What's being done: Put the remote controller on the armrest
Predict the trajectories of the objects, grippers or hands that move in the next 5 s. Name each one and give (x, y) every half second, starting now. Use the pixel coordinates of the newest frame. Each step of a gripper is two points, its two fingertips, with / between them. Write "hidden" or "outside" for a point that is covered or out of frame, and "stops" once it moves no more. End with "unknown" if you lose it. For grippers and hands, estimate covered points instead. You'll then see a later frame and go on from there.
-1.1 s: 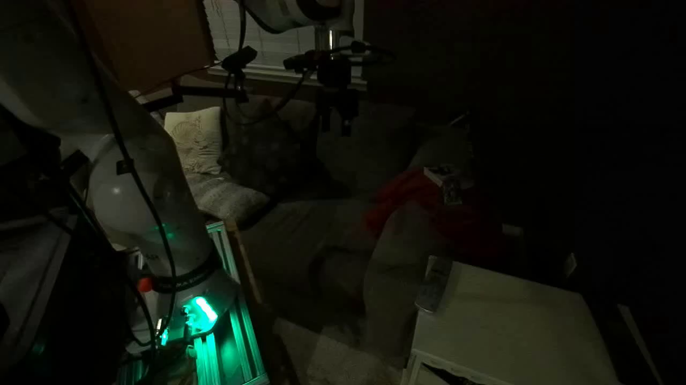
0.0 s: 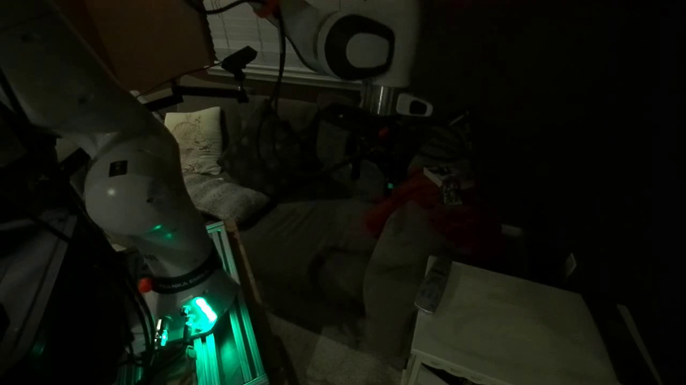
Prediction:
gray remote controller: (434, 284) (434, 284) (434, 284) (434, 284) (434, 284) (434, 284) (434, 284) (436, 286) (421, 262) (400, 213) (393, 194)
gripper: (386, 195)/(357, 180) (404, 198)/(374, 184) (426, 251)/(396, 232) (426, 259)/(397, 240) (437, 267)/(403, 250) (446, 281)/(412, 263) (460, 295)/(424, 276) (453, 295)/(429, 282) (435, 281)/(416, 270) (400, 215)/(387, 201) (396, 206)/(383, 192)

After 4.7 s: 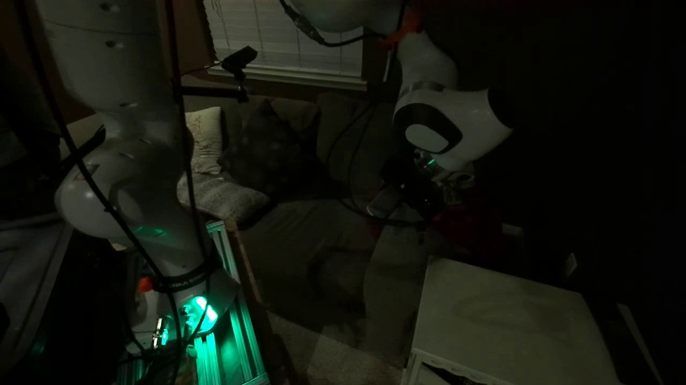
gray remote controller: (393, 196) (394, 194) (401, 195) (411, 202) (419, 198) (429, 202) (441, 212) (442, 212) (445, 218) stops
gripper: (395, 205)/(382, 192) (397, 205)/(386, 190) (405, 209)/(399, 194) (412, 218)/(410, 203) (415, 211)/(418, 198) (424, 209)/(430, 199) (438, 218)/(443, 208) (440, 219)/(443, 210) (442, 224)/(445, 215) (443, 228)/(448, 213) (437, 221)/(444, 205)

